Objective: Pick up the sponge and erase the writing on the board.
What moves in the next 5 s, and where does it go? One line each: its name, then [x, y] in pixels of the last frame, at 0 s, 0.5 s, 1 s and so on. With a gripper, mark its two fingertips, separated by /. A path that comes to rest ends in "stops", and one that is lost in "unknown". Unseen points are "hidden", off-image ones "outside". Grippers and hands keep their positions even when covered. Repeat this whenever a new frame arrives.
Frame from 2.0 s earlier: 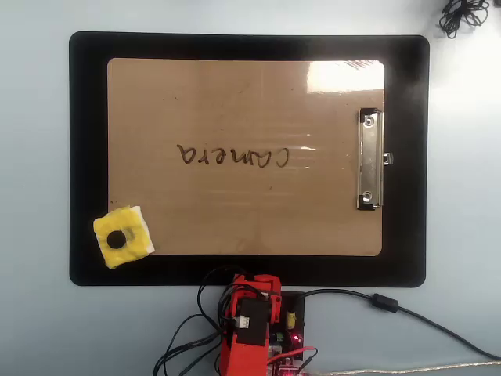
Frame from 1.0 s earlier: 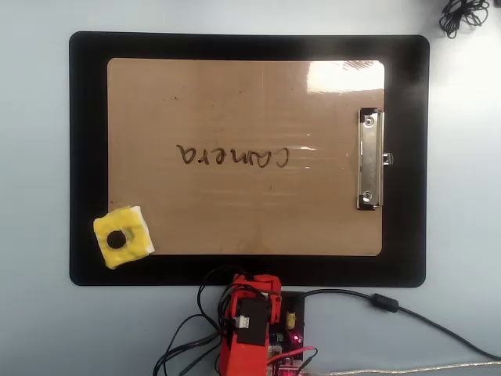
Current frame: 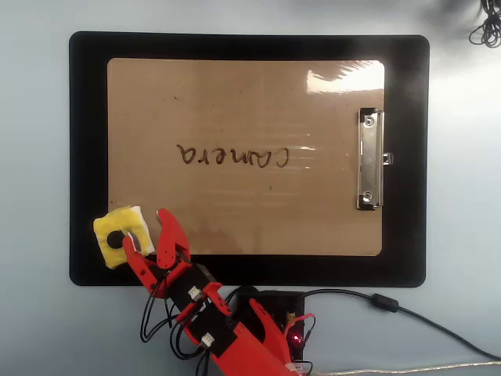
yellow sponge with black knob: [123, 237] [123, 237] [123, 237] [123, 237] [124, 238] [135, 229] [200, 199] [278, 180] [282, 185] [281, 192] [281, 191]
red robot gripper: [128, 233]/[160, 211] [112, 242]/[138, 216] [102, 247]/[124, 219] [101, 245]/[121, 218] [105, 246]/[121, 222] [119, 234]/[135, 215] [184, 198]/[204, 187] [264, 167]/[285, 166] [274, 163]/[289, 163] [276, 171]/[290, 173] [280, 173]/[293, 176]

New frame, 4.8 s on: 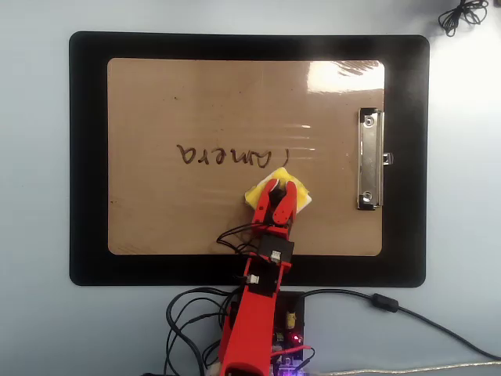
yellow sponge with black knob: [278, 197] [287, 182] [295, 167] [294, 157] [254, 168] [247, 146] [243, 139] [227, 149] [215, 165] [212, 193] [202, 201]
red robot gripper: [276, 179]/[289, 182] [286, 163]/[299, 166] [296, 147]/[310, 151] [296, 137]/[309, 141] [250, 149]/[265, 150] [243, 127]/[256, 128] [237, 119]/[250, 119] [220, 130]/[234, 128] [207, 146]/[221, 143] [202, 176]/[216, 173] [190, 186]/[203, 182]

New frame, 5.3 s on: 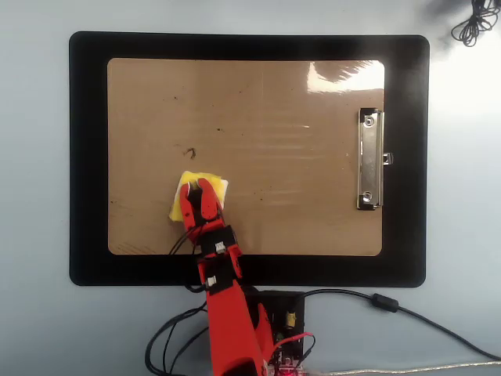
yellow sponge with black knob: [199, 198] [186, 166] [196, 157] [193, 159] [180, 169] [166, 189] [152, 213] [137, 236] stops
red robot gripper: [186, 183]/[200, 179] [173, 149]/[187, 145] [183, 140]/[197, 137] [181, 142]/[195, 139] [166, 152]/[181, 148] [150, 175]/[164, 168] [132, 200]/[146, 191] [115, 226]/[128, 215] [108, 220]/[127, 205] [135, 215]/[166, 198] [240, 245]/[269, 232]

